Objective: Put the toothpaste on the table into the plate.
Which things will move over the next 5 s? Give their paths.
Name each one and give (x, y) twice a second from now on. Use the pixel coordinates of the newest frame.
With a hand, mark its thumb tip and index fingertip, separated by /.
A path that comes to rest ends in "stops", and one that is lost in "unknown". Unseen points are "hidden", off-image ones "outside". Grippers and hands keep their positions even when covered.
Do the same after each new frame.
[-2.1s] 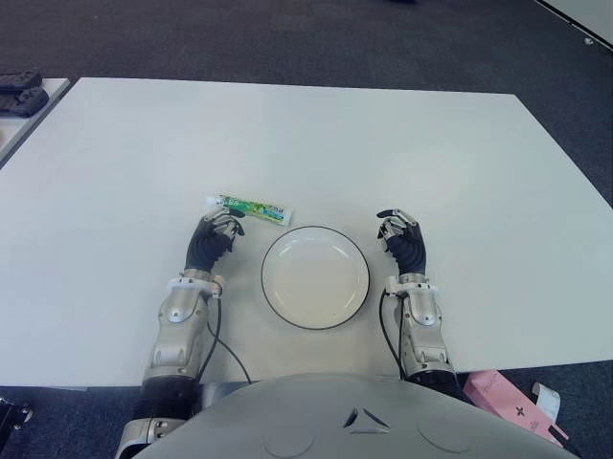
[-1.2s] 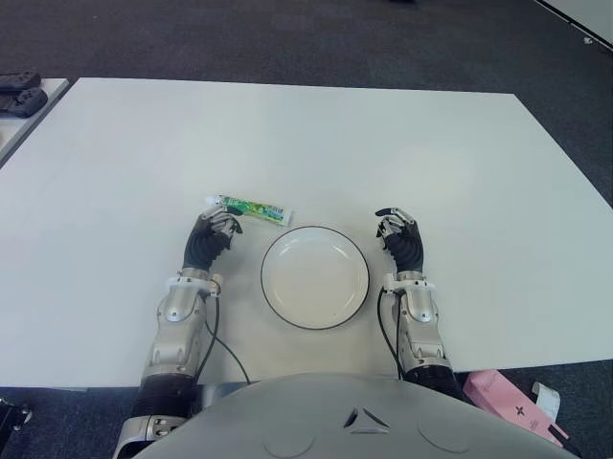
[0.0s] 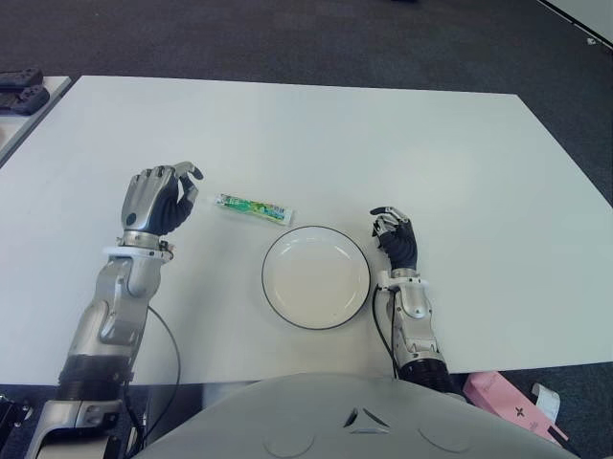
green toothpaste tube: (251, 208) (251, 208) (251, 208) (251, 208) (251, 208) (251, 208) (251, 209) (250, 212) (250, 211) (244, 204) (238, 197)
left robot hand: (189, 183)/(202, 178) (191, 152)/(199, 142) (212, 164)/(220, 148) (233, 176)/(240, 154) (249, 190)/(256, 166) (252, 208)/(262, 188) (255, 221)/(266, 205) (255, 229)/(265, 214) (258, 229)/(268, 211) (255, 222)/(263, 201) (252, 216)/(259, 190)
right robot hand: (378, 223)/(371, 212) (378, 221)/(370, 210) (380, 221)/(372, 210) (381, 220)/(373, 210) (383, 220)/(375, 209) (385, 219)/(379, 208) (387, 220)/(380, 209) (388, 223)/(380, 211) (389, 226)/(381, 215) (390, 228)/(382, 218) (391, 231)/(383, 220)

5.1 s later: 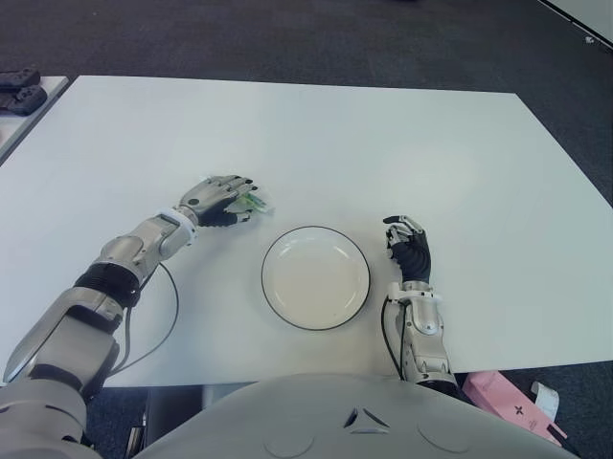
green toothpaste tube: (237, 195) (234, 199) (234, 201) (234, 201) (230, 199) (225, 197) (220, 194) (217, 194) (214, 191) (213, 181) (228, 196)
left robot hand: (251, 215)/(258, 188) (250, 218)/(256, 192) (250, 219)/(257, 194) (249, 218)/(260, 195) (246, 213)/(258, 196) (242, 204)/(254, 198) (237, 199)/(248, 197) (232, 199)/(244, 196) (230, 195)/(241, 191) (227, 178)/(238, 172) (228, 159)/(239, 158)

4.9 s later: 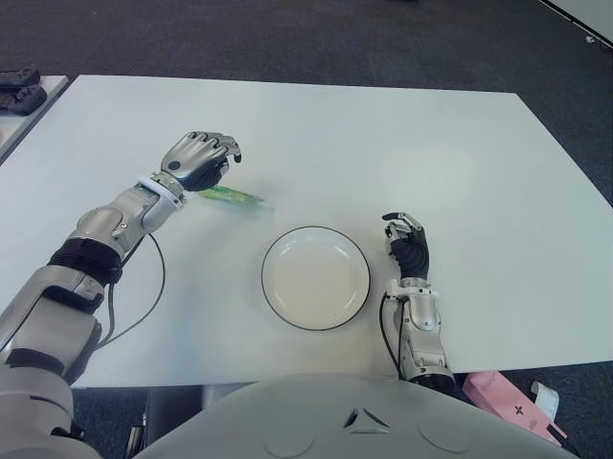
green toothpaste tube: (227, 194) (232, 204) stops
left robot hand: (227, 163)/(239, 161) (230, 146)/(241, 145) (248, 144)/(260, 142) (265, 167)/(277, 165) (231, 182)/(240, 181) (224, 186)/(236, 168) (214, 190)/(224, 167) (209, 197)/(216, 175) (208, 208)/(215, 189) (211, 213)/(218, 193) (211, 214)/(219, 194)

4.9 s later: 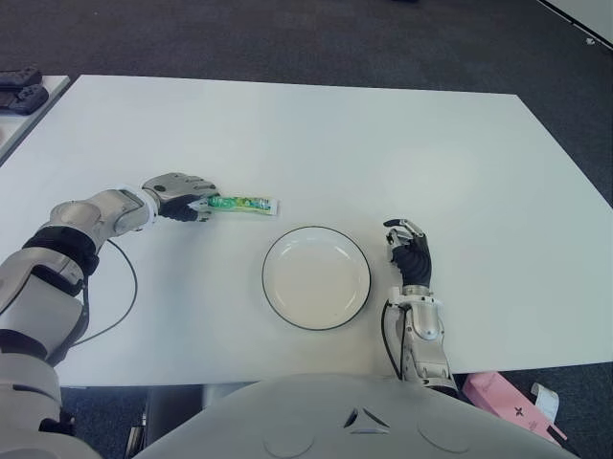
green toothpaste tube: (236, 204) (237, 203) (238, 203) (240, 203) (241, 202) (239, 201) (237, 200) (235, 199) (233, 197) (235, 188) (246, 170)
left robot hand: (211, 214)/(218, 194) (214, 212)/(223, 192) (218, 211)/(227, 190) (222, 207)/(231, 187) (222, 202)/(230, 186) (219, 198)/(228, 185) (217, 195)/(226, 185) (215, 194)/(225, 185) (213, 192)/(224, 184) (218, 183)/(229, 176) (231, 169)/(242, 158)

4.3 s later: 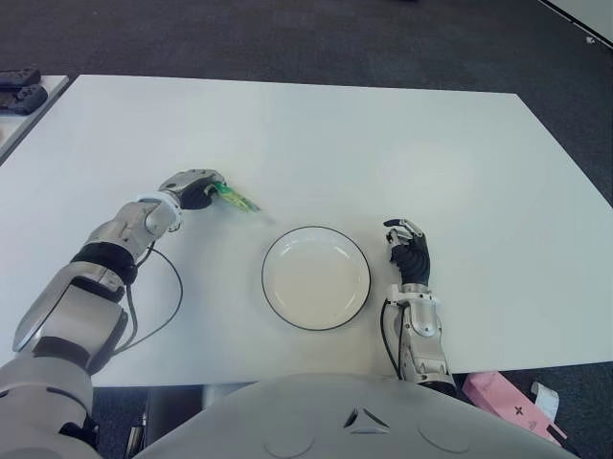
green toothpaste tube: (231, 195) (241, 177) (252, 159) (262, 142) (289, 186) (316, 230) (321, 258) (318, 269) (324, 270) (330, 271) (325, 280)
white plate with dark rim: (315, 277) (315, 277) (315, 277) (315, 277) (315, 277) (315, 277) (315, 277) (316, 278) (317, 279) (318, 280) (324, 287)
left robot hand: (213, 189)/(224, 183) (225, 175)/(237, 165) (238, 160)/(250, 148) (251, 145)/(262, 130) (278, 177)/(292, 164) (306, 209)/(321, 198) (314, 232)/(329, 223) (310, 243)/(325, 234) (311, 243)/(327, 231) (311, 244)/(329, 229) (309, 266)/(343, 221)

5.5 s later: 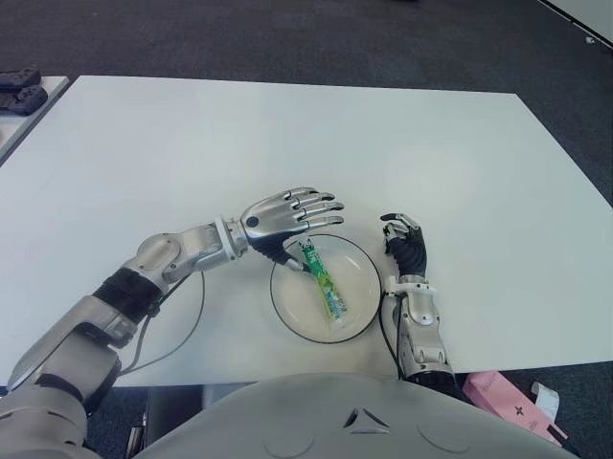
left robot hand: (309, 270)/(343, 220) (312, 244)/(330, 188) (306, 203)/(304, 147) (265, 157)/(255, 134) (238, 148)/(239, 139) (226, 154)/(235, 145) (228, 161)/(236, 152) (234, 167)/(242, 157) (235, 173)/(243, 163) (232, 189)/(239, 178) (229, 206)/(237, 195)
right robot hand: (388, 229)/(380, 218) (388, 228)/(381, 217) (388, 228)/(381, 217) (387, 226)/(379, 215) (385, 223)/(378, 213) (386, 220)/(379, 210) (387, 214)/(379, 204) (386, 206)/(378, 196) (386, 202)/(377, 192) (387, 206)/(379, 195) (389, 220)/(382, 210)

